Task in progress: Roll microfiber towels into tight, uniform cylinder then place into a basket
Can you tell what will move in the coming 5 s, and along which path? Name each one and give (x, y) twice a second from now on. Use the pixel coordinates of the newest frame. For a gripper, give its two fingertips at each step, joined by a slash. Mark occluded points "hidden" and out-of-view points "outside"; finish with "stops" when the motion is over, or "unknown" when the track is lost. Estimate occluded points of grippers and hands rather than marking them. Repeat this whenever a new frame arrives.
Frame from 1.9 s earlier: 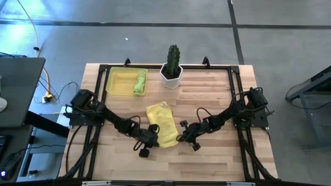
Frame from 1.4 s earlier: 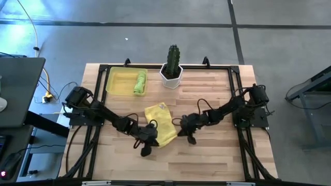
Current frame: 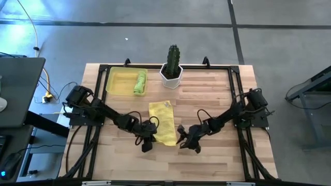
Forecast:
robot's left gripper: (156, 141)/(156, 141) (156, 141)/(156, 141) (156, 143)/(156, 143) (155, 143)/(155, 147) (158, 144)/(157, 149) (157, 144)/(156, 148) (157, 138)/(157, 142) (156, 135)/(156, 139) (155, 134)/(155, 139) (155, 135)/(155, 139) (156, 137)/(156, 142)
robot's right gripper: (179, 148)/(176, 144) (174, 148)/(171, 144) (172, 144)/(172, 143) (171, 143)/(171, 143) (168, 138)/(168, 138) (168, 132)/(168, 132) (170, 136)/(170, 136) (172, 137)/(172, 136) (175, 143)/(173, 138) (173, 143)/(170, 137) (172, 138)/(172, 135)

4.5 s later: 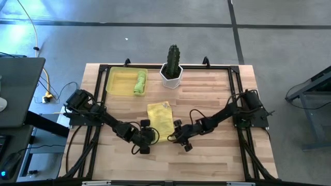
robot's left gripper: (155, 135)/(155, 139) (156, 137)/(156, 142) (161, 139)/(160, 144) (161, 138)/(160, 143) (159, 133)/(159, 138) (156, 128)/(157, 132) (155, 130)/(155, 134) (155, 130)/(156, 134) stops
robot's right gripper: (173, 143)/(170, 137) (172, 138)/(172, 135) (172, 136)/(172, 136) (173, 131)/(173, 131) (172, 126)/(172, 126) (173, 127)/(173, 127) (173, 130)/(172, 127) (173, 132)/(171, 128) (172, 131)/(170, 125) (172, 127)/(171, 125) (173, 130)/(173, 130)

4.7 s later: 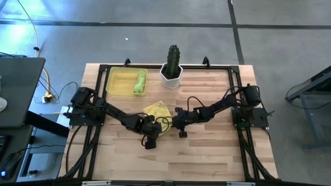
yellow microfiber towel: (158, 117) (162, 120) (162, 118) (163, 116) (163, 116) (163, 116) (163, 116) (164, 117) (165, 118) (165, 117) (165, 115)
robot's left gripper: (157, 133)/(157, 137) (158, 133)/(158, 138) (158, 129)/(159, 133) (157, 130)/(158, 134) (157, 130)/(158, 134) (157, 130)/(157, 134) (157, 130)/(157, 134) (158, 131)/(158, 136) (156, 129)/(157, 134) (159, 125)/(159, 129) (158, 123)/(158, 127)

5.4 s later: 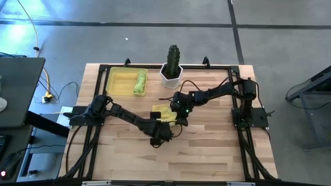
robot's left gripper: (156, 129)/(156, 131) (155, 134)/(155, 136) (155, 134)/(155, 135) (155, 134)/(155, 135) (158, 138)/(158, 139) (156, 130)/(156, 132) (159, 122)/(159, 124) (160, 124)/(160, 125) (158, 119)/(158, 119) (158, 120)/(158, 120) (156, 121)/(156, 123)
robot's right gripper: (175, 124)/(175, 122) (180, 124)/(179, 120) (179, 133)/(176, 128) (173, 130)/(171, 124) (173, 125)/(173, 123) (175, 127)/(175, 127) (176, 125)/(176, 125) (175, 122)/(175, 122) stops

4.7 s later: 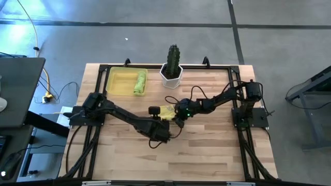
robot's left gripper: (159, 119)/(159, 120) (153, 119)/(153, 123) (143, 116)/(143, 121) (152, 119)/(152, 123) (155, 120)/(155, 124) (155, 119)/(155, 123) (155, 126)/(156, 126) stops
robot's right gripper: (174, 120)/(174, 120) (174, 121)/(174, 120) (174, 121)/(174, 121) (173, 121)/(173, 120) (173, 120)/(173, 120) (173, 121)/(173, 120) (175, 120)/(175, 116) (174, 123)/(172, 119) (173, 125)/(170, 118) (172, 121)/(170, 114) (173, 120)/(171, 114)

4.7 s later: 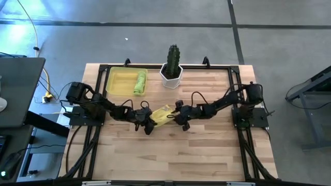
yellow microfiber towel: (162, 116) (163, 118) (163, 121) (163, 123) (163, 124) (163, 124) (163, 125) (162, 125) (161, 126) (162, 122) (163, 118)
robot's left gripper: (156, 125)/(156, 125) (156, 125)/(156, 126) (155, 123)/(155, 125) (156, 121)/(156, 124) (158, 127)/(159, 130) (156, 129)/(156, 132) (155, 130)/(156, 132) (155, 130)/(156, 132) (157, 131)/(157, 134) (155, 133)/(155, 136) (157, 125)/(157, 128)
robot's right gripper: (173, 120)/(171, 114) (173, 120)/(172, 116) (174, 124)/(174, 124) (174, 126)/(174, 126) (173, 127)/(173, 127) (174, 125)/(172, 121) (171, 128)/(168, 124) (172, 130)/(169, 124) (171, 126)/(170, 123) (172, 126)/(172, 126) (172, 122)/(172, 122)

